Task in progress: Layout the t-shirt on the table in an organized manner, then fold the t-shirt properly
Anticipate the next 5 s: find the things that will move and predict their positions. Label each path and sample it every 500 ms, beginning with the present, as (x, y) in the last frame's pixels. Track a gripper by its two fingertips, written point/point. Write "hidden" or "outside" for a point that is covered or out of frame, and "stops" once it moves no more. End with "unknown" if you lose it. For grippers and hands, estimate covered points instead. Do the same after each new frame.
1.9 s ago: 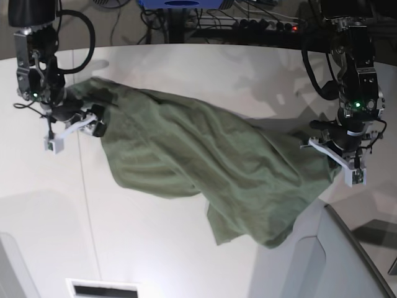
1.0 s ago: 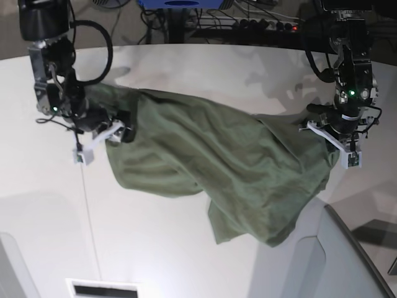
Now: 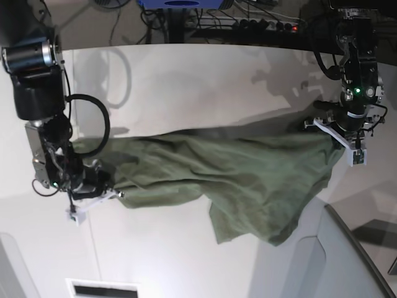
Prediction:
green t-shirt: (229, 174) (232, 170) (233, 168) (233, 168) (233, 168) (234, 167) (235, 166) (235, 166) (236, 166) (243, 169) (232, 186)
robot's left gripper: (338, 145)/(337, 145) (338, 130)/(337, 130) (337, 128)/(337, 128) (338, 128)/(337, 128) (338, 129)/(337, 129) (339, 130)/(339, 130) (342, 134)/(342, 134) stops
robot's right gripper: (111, 192)/(110, 191) (116, 159)/(90, 155) (123, 140)/(96, 142) (124, 153)/(96, 163) (135, 139)/(114, 147) (136, 144)/(133, 145) (135, 142)/(115, 149) (125, 139)/(114, 142) (125, 141)/(124, 141) (133, 218)/(132, 219) (121, 263)/(120, 263)

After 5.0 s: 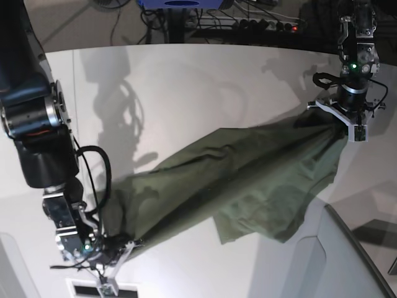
green t-shirt: (232, 186) (237, 184) (236, 184) (236, 184) (236, 184) (236, 184) (236, 184) (236, 183) (233, 178) (233, 180) (240, 190)
robot's left gripper: (343, 136)/(342, 136) (340, 135)/(339, 135) (339, 136)/(338, 136) (339, 135)/(338, 135) (339, 136)/(338, 136) (341, 137)/(340, 137) (340, 137)/(340, 137) (340, 137)/(340, 137) (341, 137)/(340, 137) (343, 154)/(343, 154) (360, 172)/(359, 173)
robot's right gripper: (121, 263)/(120, 263) (129, 238)/(111, 242) (148, 175)/(128, 179) (141, 180)/(122, 183) (132, 182)/(131, 182) (139, 172)/(139, 172) (152, 173)/(131, 175) (156, 177)/(150, 177) (150, 160)/(150, 160) (144, 179)/(143, 179) (124, 227)/(123, 227)

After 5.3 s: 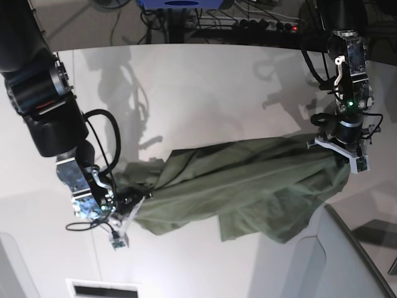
robot's left gripper: (342, 163)/(342, 163) (341, 148)/(340, 148) (343, 149)/(342, 149) (345, 148)/(345, 148) (351, 162)/(350, 163) (348, 176)/(347, 176) (349, 162)/(349, 162) (348, 159)/(347, 160) stops
robot's right gripper: (133, 212)/(122, 214) (166, 159)/(151, 162) (179, 167)/(164, 169) (176, 166)/(176, 166) (172, 160)/(172, 160) (159, 229)/(158, 229) (163, 204)/(153, 206) (170, 183)/(157, 185) (149, 211)/(138, 206) (163, 204)/(154, 197) (165, 196)/(156, 189)

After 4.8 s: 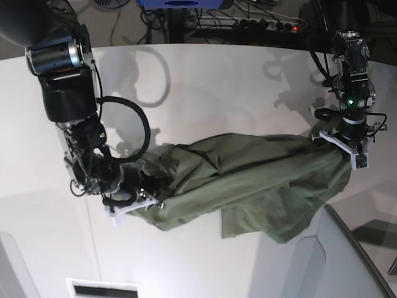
green t-shirt: (238, 184) (238, 184) (238, 184) (238, 184) (240, 181) (233, 190) (232, 198) (246, 185) (256, 179) (259, 177) (258, 172)
robot's left gripper: (349, 158)/(348, 158) (349, 159)/(348, 159) (349, 159)/(348, 159) (349, 159)/(348, 159) (354, 171)/(353, 172) (369, 187)/(368, 187) (366, 231)/(366, 231) (346, 185)/(346, 185) (343, 124)/(343, 124) (355, 117)/(354, 117) (352, 105)/(351, 105)
robot's right gripper: (166, 197)/(157, 190) (175, 196)/(166, 188) (173, 201)/(164, 194) (166, 191)/(166, 191) (157, 210)/(157, 209) (116, 231)/(115, 231) (87, 293)/(87, 293) (134, 211)/(133, 211) (170, 209)/(159, 207) (168, 192)/(151, 188) (171, 162)/(162, 160)

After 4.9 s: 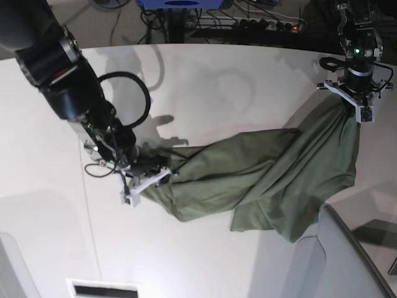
green t-shirt: (259, 175) (256, 159) (239, 151) (236, 151) (234, 150) (234, 150) (227, 152) (214, 159) (206, 205) (196, 245) (173, 268)
robot's left gripper: (353, 113)/(352, 113) (332, 101)/(331, 101) (323, 106)/(322, 106) (324, 108)/(323, 108) (324, 108)/(323, 108) (324, 108)/(323, 108) (324, 105)/(323, 105) (341, 163)/(340, 163) (364, 227)/(364, 227) outside outside
robot's right gripper: (166, 172)/(157, 170) (154, 135)/(146, 133) (134, 132)/(123, 129) (148, 169)/(132, 163) (144, 166)/(128, 160) (156, 165)/(140, 160) (146, 158)/(145, 157) (137, 206)/(137, 205) (89, 266)/(89, 266) outside outside

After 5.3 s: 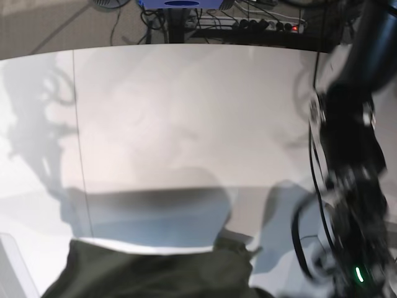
green t-shirt: (158, 279) (180, 209) (191, 184) (199, 165) (202, 160) (202, 159) (202, 159) (196, 158) (203, 140) (204, 134) (203, 132)
robot's left gripper: outside (292, 185)/(292, 185) (297, 123)/(297, 122) (303, 99)/(303, 98) (330, 97)/(293, 93) (334, 119)/(329, 121) (293, 101)/(293, 101) (314, 130)/(314, 130) (294, 183)/(294, 183) (248, 197)/(248, 197) (207, 245)/(207, 245)
robot's right gripper: outside (76, 194)/(76, 193) (78, 145)/(77, 144) (87, 119)/(87, 118) (101, 118)/(92, 114) (62, 167)/(59, 166) (119, 178)/(119, 178) (114, 159)/(114, 159) (145, 104)/(145, 104) (192, 54)/(192, 54) (177, 102)/(177, 102)

